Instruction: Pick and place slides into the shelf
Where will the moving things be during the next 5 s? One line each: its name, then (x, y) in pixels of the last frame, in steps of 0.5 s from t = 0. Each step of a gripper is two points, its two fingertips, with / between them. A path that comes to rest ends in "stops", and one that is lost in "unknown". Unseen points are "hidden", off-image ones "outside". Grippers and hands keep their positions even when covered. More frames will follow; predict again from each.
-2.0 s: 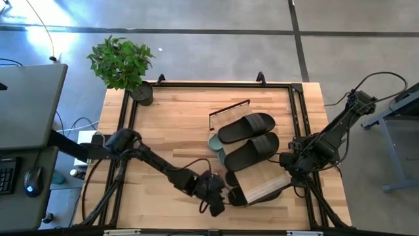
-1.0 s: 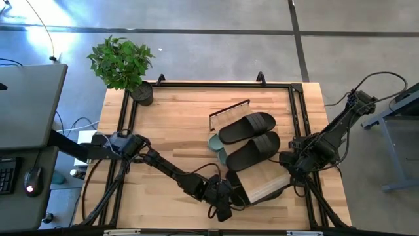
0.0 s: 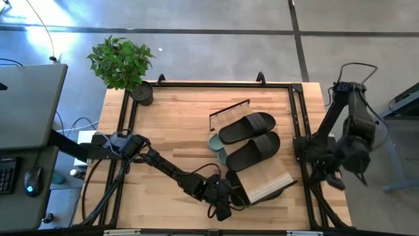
robot's right gripper: (310, 182)/(310, 182) (289, 204)/(289, 204) (287, 204)/(287, 204) (286, 224)/(286, 224) outside (273, 235)/(273, 235) (266, 234)/(266, 234) (265, 226)/(265, 226) (264, 221)/(264, 221) (267, 220)/(267, 220) (282, 232)/(282, 232)

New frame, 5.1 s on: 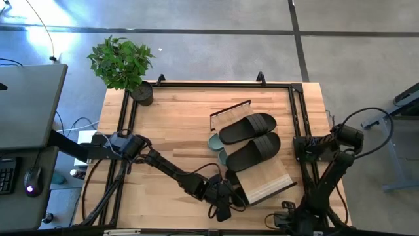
robot's left gripper: (230, 198)/(232, 205) (231, 199)/(233, 206) (233, 200)/(234, 206) (228, 196)/(230, 202) (221, 177)/(224, 184) (218, 151)/(222, 157) (222, 136)/(225, 142) (226, 137)/(228, 144) (217, 131)/(220, 137) (216, 116)/(219, 122) (212, 129)/(215, 135)
robot's right gripper: (283, 233)/(283, 233) (285, 234)/(285, 234) (283, 233)/(283, 233) (285, 227)/(285, 227) (281, 180)/(281, 180) (282, 123)/(282, 123) (294, 110)/(294, 110) (275, 112)/(275, 112) (283, 109)/(283, 109) (288, 116)/(288, 116) (281, 117)/(281, 117)

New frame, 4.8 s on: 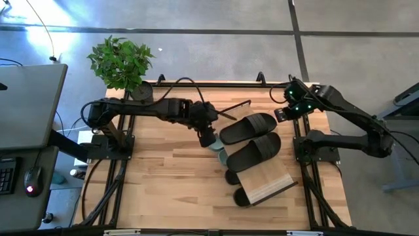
robot's left gripper: (212, 124)/(214, 131) (215, 130)/(218, 137) (215, 131)/(218, 137) (217, 133)/(219, 139) (216, 138)/(218, 144) (214, 140)/(216, 146) (214, 144)/(215, 151) (215, 146)/(217, 152) (221, 171)/(220, 178) (229, 171)/(229, 179) (228, 171)/(228, 178)
robot's right gripper: (283, 117)/(283, 117) (278, 117)/(278, 117) (276, 117)/(276, 117) (273, 117)/(273, 117) (272, 117)/(272, 117) (272, 118)/(272, 118) (269, 120)/(269, 120) (271, 117)/(271, 117) (284, 120)/(284, 120) (285, 123)/(285, 123) (292, 134)/(292, 134)

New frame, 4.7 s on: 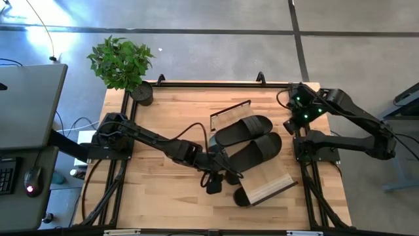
robot's left gripper: (228, 171)/(228, 178) (228, 170)/(228, 177) (228, 169)/(229, 176) (226, 165)/(227, 172) (225, 162)/(226, 169) (224, 162)/(226, 169) (211, 164)/(212, 171) (204, 141)/(206, 149) (187, 95)/(185, 104) (156, 49)/(158, 57) (145, 66)/(146, 73)
robot's right gripper: (286, 128)/(286, 128) (289, 138)/(289, 138) (283, 142)/(283, 142) (283, 145)/(283, 145) (281, 144)/(281, 144) (281, 143)/(281, 143) (297, 148)/(297, 148) (310, 158)/(310, 158) (344, 124)/(344, 124) (398, 83)/(398, 83) (333, 102)/(333, 102)

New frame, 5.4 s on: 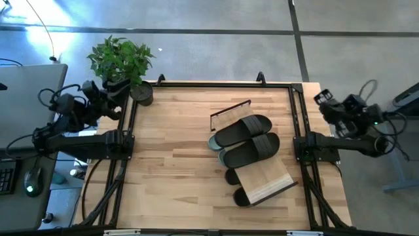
robot's left gripper: (132, 78)/(133, 83) (132, 86)/(132, 91) (138, 93)/(138, 97) (154, 104)/(155, 108) (158, 107)/(160, 111) stops
robot's right gripper: (324, 103)/(324, 103) (308, 107)/(308, 107) (296, 110)/(296, 110) (283, 116)/(283, 116) (271, 125)/(271, 125) (269, 113)/(269, 113) stops

